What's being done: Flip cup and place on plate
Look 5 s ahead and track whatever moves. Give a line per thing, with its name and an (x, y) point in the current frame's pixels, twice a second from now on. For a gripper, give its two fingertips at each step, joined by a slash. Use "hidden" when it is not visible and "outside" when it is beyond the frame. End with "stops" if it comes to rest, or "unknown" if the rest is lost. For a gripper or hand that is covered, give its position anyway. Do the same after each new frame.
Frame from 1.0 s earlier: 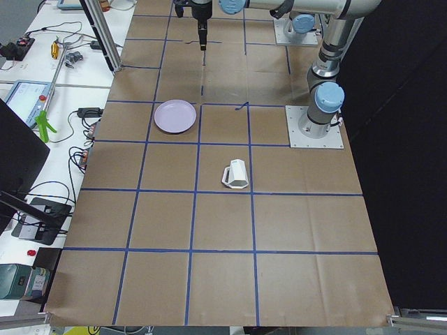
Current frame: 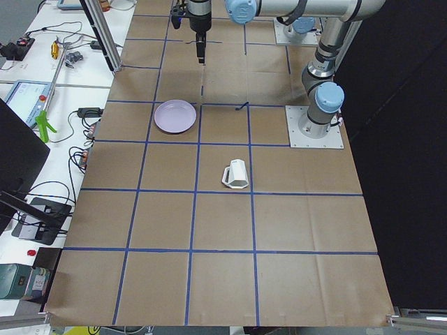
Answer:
white faceted cup: (236, 174) (236, 174) (236, 174) (236, 174) (236, 174) (236, 174) (236, 174) (235, 173) (235, 172) (228, 154) (219, 133)
black robot gripper: (202, 64)/(201, 60) (216, 104)/(214, 101) (230, 144)/(227, 141) (244, 184)/(240, 182) (242, 178)/(240, 181) (240, 171)/(240, 178) (239, 170)/(239, 176) (238, 170)/(238, 175) (237, 170)/(238, 173) (230, 153)/(230, 156) (221, 134)/(221, 136)

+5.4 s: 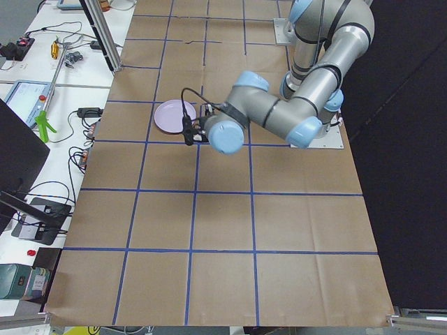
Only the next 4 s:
white faceted cup: (212, 115) (179, 87) (167, 81) (171, 97) (173, 105) (173, 108) stops
black robot gripper: (214, 118)/(213, 119) (182, 82)/(181, 80) (170, 73)/(169, 70) (174, 90)/(172, 87) (174, 98)/(173, 95) (172, 100)/(171, 96) (175, 98)/(174, 94) (194, 80)/(193, 76) (210, 66)/(209, 63)

